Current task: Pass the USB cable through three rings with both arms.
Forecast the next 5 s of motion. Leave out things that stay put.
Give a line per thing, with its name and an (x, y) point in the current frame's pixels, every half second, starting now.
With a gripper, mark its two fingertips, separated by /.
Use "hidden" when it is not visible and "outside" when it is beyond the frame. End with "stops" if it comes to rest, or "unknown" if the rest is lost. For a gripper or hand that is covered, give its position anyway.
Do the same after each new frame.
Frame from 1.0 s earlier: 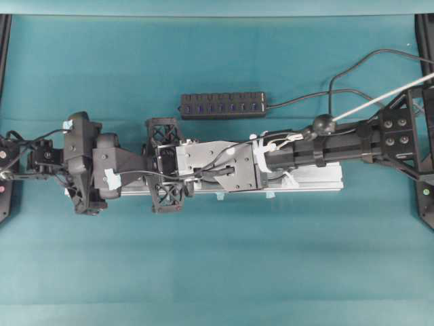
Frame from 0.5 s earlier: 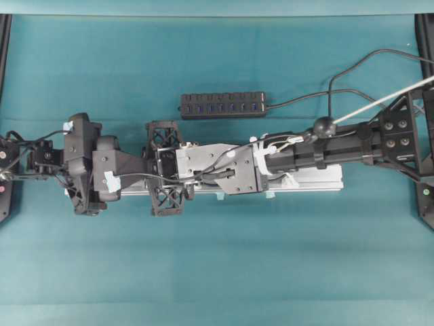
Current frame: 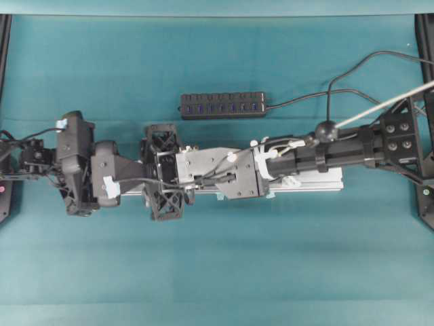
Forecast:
black USB cable: (270, 179) (266, 179) (258, 181) stops
robot's left gripper: (131, 170)/(131, 176) (120, 172)/(121, 178) (98, 172)/(98, 178) (89, 167)/(89, 173) (90, 161)/(89, 167) (95, 161)/(95, 168) stops
robot's right gripper: (147, 183)/(146, 166) (150, 188)/(147, 148) (179, 175)/(177, 134) (204, 188)/(205, 146) (185, 180)/(188, 132) (212, 177)/(219, 133) (219, 181)/(223, 144) (220, 179)/(225, 142) (220, 179)/(225, 143) (219, 180)/(223, 145) (218, 182)/(222, 149)

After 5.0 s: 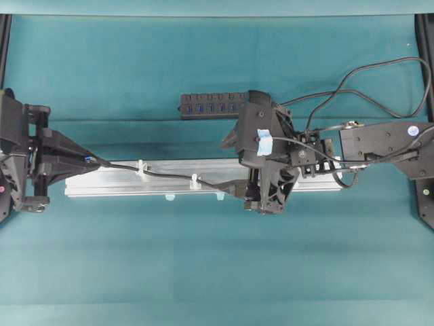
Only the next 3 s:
robot's left gripper: (96, 159)/(97, 166) (95, 159)/(95, 166) (94, 159)/(95, 166) (94, 159)/(94, 166) (87, 154)/(87, 161) (83, 154)/(83, 161) unknown
robot's right gripper: (218, 182)/(222, 149) (219, 182)/(222, 149) (218, 182)/(222, 150) (214, 184)/(218, 151) (189, 191)/(189, 155) (216, 192)/(215, 156) unknown

